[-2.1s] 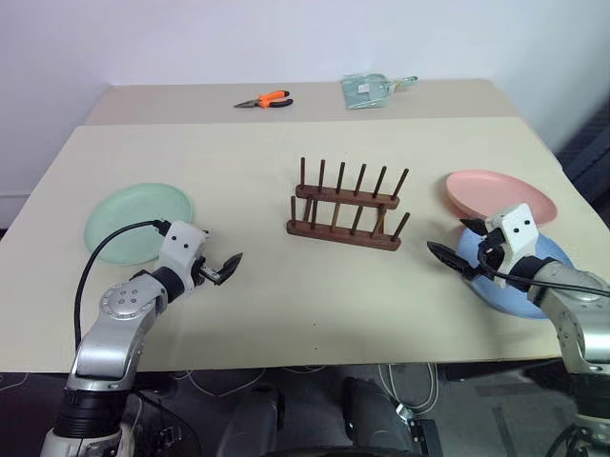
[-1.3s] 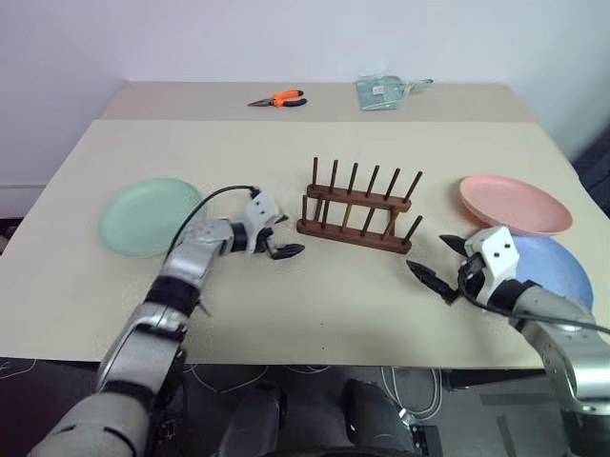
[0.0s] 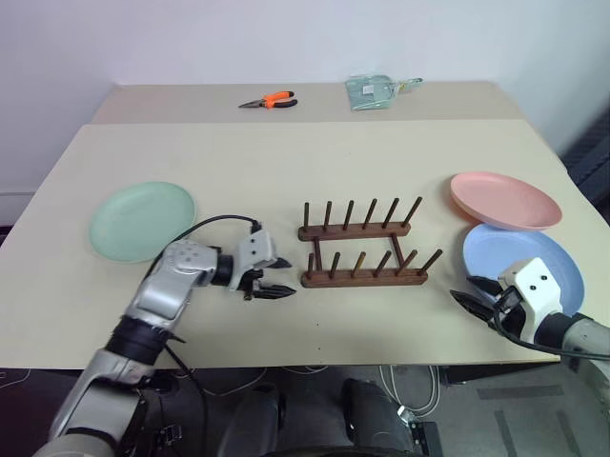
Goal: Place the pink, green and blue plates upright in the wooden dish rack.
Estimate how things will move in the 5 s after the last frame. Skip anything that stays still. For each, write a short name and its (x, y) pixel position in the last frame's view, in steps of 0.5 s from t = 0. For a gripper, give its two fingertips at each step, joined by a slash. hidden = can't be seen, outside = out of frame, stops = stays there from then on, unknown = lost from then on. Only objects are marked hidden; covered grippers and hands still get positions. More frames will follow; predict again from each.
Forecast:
wooden dish rack: (364, 248) (366, 240) (361, 212) (358, 198) stops
pink plate: (506, 201) (509, 203) (507, 201) (507, 201) (469, 169) (432, 137) (424, 144) (421, 157) (422, 156) (435, 129) (426, 77)
left gripper: (296, 291)/(292, 266) (335, 286)/(333, 278) (336, 264)/(333, 257) (342, 258)/(338, 251) (337, 256)/(334, 250) (333, 255)/(329, 249) (329, 255)/(325, 249) (327, 256)/(323, 250) (327, 257)/(322, 251) (324, 257)/(320, 251) (318, 255)/(314, 248)
right gripper: (449, 290)/(466, 277) (403, 275)/(410, 271) (448, 237)/(454, 228) (505, 215)/(511, 207) (465, 188)/(472, 182) (425, 162)/(433, 158) (412, 156)/(431, 148) (408, 157)/(430, 148) (413, 153)/(422, 151) (433, 126)/(441, 123) (439, 84)/(450, 82)

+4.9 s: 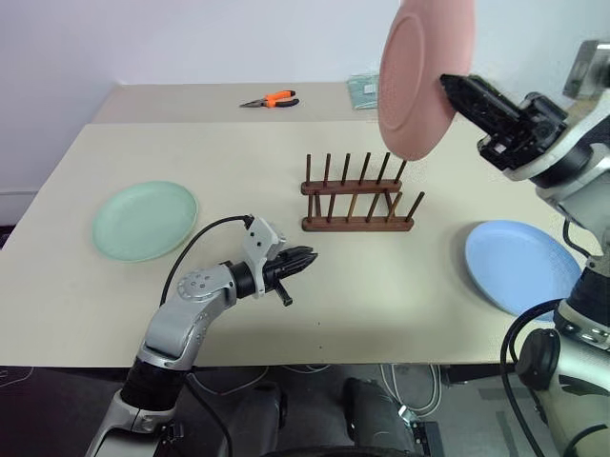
pink plate: (426, 69) (427, 111) (419, 155) (411, 164) (416, 165) (418, 165) (411, 164) (407, 163) (405, 162) (407, 162) (411, 163)
green plate: (145, 221) (146, 220) (146, 220) (139, 223) (139, 219) (213, 167) (306, 111) (323, 102) (357, 111) (363, 141) (366, 166)
left gripper: (318, 254)/(314, 248) (318, 256)/(314, 250) (321, 258)/(307, 244) (182, 187)/(156, 187) (127, 237)/(115, 234) (169, 187)/(163, 182) (221, 105)/(217, 99) (161, 90)/(149, 90) (294, 244)/(276, 228) (307, 249)/(290, 232) (315, 249)/(298, 231)
right gripper: (439, 77)/(451, 75) (439, 112)/(448, 110) (447, 121)/(464, 118) (349, 176)/(372, 126) (301, 243)/(315, 190) (301, 235)/(314, 189) (303, 189)/(307, 166) (315, 154)/(320, 147) (354, 110)/(361, 108) (367, 121)/(378, 115) (412, 100)/(438, 82)

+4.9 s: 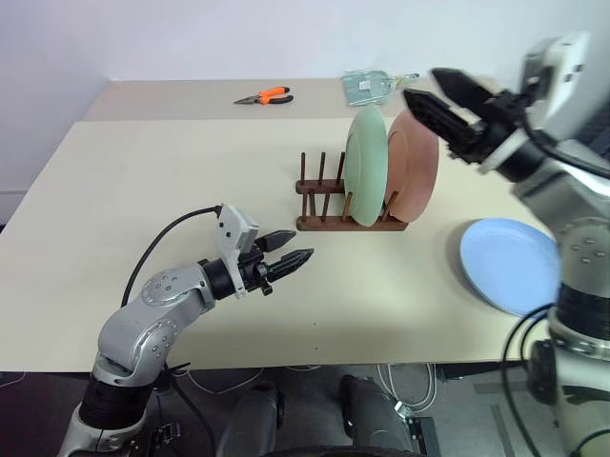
green plate: (366, 166) (367, 165) (368, 164) (367, 164) (368, 165) (371, 165) (381, 166) stops
blue plate: (519, 268) (527, 244) (534, 219) (516, 52) (320, 66) (316, 136) (319, 164) stops
left gripper: (314, 249)/(296, 231) (319, 249)/(302, 231) (324, 249)/(308, 231) (298, 233)/(280, 217) (257, 214)/(237, 201) (258, 220)/(238, 208) (259, 225)/(239, 212) (263, 230)/(245, 216) (297, 253)/(282, 234) (314, 266)/(299, 246) (331, 280)/(316, 258)
right gripper: (403, 89)/(431, 70) (446, 142)/(465, 126) (490, 194)/(499, 182) (479, 64)/(493, 62) (321, 18)/(329, 16) (318, 67)/(328, 64) (409, 138)/(434, 127) (444, 208)/(459, 197) (405, 227)/(408, 221) (398, 218)/(402, 211) (392, 208)/(396, 202)

